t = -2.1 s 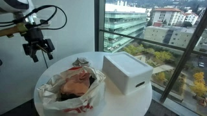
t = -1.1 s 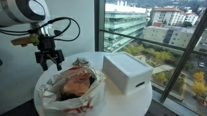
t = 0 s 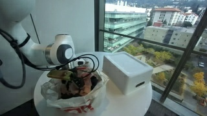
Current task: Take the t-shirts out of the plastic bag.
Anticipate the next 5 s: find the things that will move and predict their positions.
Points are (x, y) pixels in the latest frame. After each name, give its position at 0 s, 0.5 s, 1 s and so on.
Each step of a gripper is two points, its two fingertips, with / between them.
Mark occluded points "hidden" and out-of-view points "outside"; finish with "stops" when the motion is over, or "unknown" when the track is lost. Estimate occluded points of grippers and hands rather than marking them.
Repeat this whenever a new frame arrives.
white and red plastic bag: (74, 91) (75, 92) (75, 92) (74, 93) (72, 93) (74, 92) (75, 91) (76, 90) (77, 87) (77, 81) (74, 76)
peach t-shirt: (77, 86) (78, 87) (77, 88) (76, 84) (75, 75) (74, 55) (73, 35) (70, 20) (68, 27) (65, 29) (61, 24)
dark navy t-shirt: (79, 90) (79, 91) (79, 92) (78, 94) (78, 93) (77, 79) (77, 66) (76, 55) (74, 57) (72, 55) (65, 43)
pink t-shirt: hidden hidden hidden hidden hidden hidden hidden (76, 99) (76, 94) hidden hidden
gripper: (80, 92)/(69, 90) (80, 96)/(71, 95) (76, 96)/(73, 95) (74, 92)/(72, 91) (67, 76)/(66, 76) (73, 53)/(72, 53) (72, 33)/(72, 34) (68, 17)/(68, 19) (65, 30)/(65, 30) (66, 33)/(65, 33) (56, 14)/(55, 14)

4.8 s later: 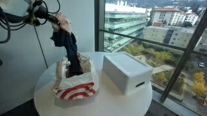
white and red plastic bag: (76, 77) (72, 73) (71, 70) stops
peach t-shirt: (61, 24) hidden hidden hidden (100, 19) (103, 61) (101, 88) (100, 94) stops
dark navy t-shirt: (69, 50) (60, 31) (64, 23) (86, 30) (100, 51) (103, 88) (105, 101) (105, 103) stops
gripper: (60, 25)/(60, 25) outside outside outside (93, 10)/(92, 10) (103, 64)/(102, 63) (95, 88)/(94, 87) (97, 89)/(93, 84) (95, 65)/(87, 60) (75, 67)/(67, 61) (73, 70)/(65, 65)

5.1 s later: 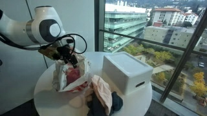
gripper: (75, 67)/(67, 63) (79, 64)/(71, 60) (79, 68)/(71, 64) (70, 70)/(63, 65) (77, 71)/(69, 68) (77, 71)/(69, 68) (74, 74)/(66, 71) (74, 78)/(66, 75) (73, 77)/(69, 76) (74, 76)/(73, 76) (75, 69)/(75, 69)

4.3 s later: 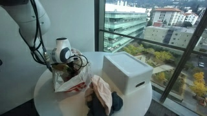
pink t-shirt: (72, 78) (71, 75) (71, 71) (70, 68) (69, 64) (68, 57) (74, 50) (85, 65) (92, 86) (94, 96) (93, 96)
gripper: (73, 77)/(72, 77) (75, 71)/(75, 71) (73, 65)/(73, 64) (72, 58)/(71, 58) (72, 53)/(72, 53) (71, 41)/(70, 41) (78, 30)/(78, 29) (90, 43)/(90, 42) (96, 72)/(96, 72) (97, 85)/(96, 84) (94, 81)/(90, 75)

